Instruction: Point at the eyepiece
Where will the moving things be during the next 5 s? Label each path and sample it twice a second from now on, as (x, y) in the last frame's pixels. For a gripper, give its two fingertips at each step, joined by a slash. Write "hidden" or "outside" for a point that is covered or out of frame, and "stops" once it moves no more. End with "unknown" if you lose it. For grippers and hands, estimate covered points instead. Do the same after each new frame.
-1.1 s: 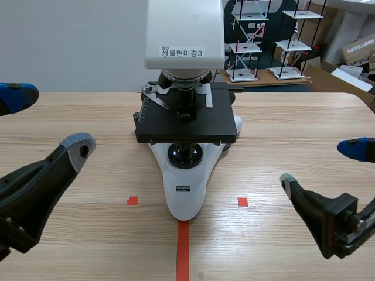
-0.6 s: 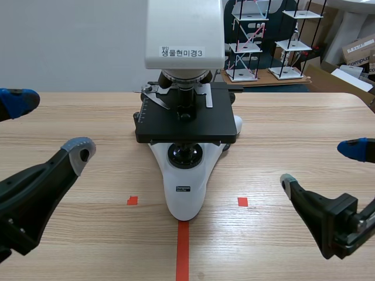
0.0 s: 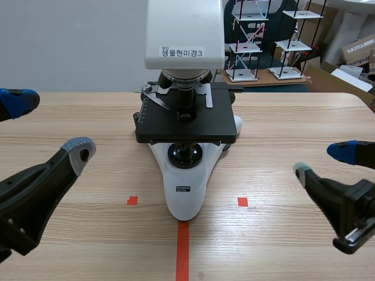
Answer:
robot's right gripper: (307, 170)/(336, 153) (374, 60)/(374, 60) outside outside outside outside stops

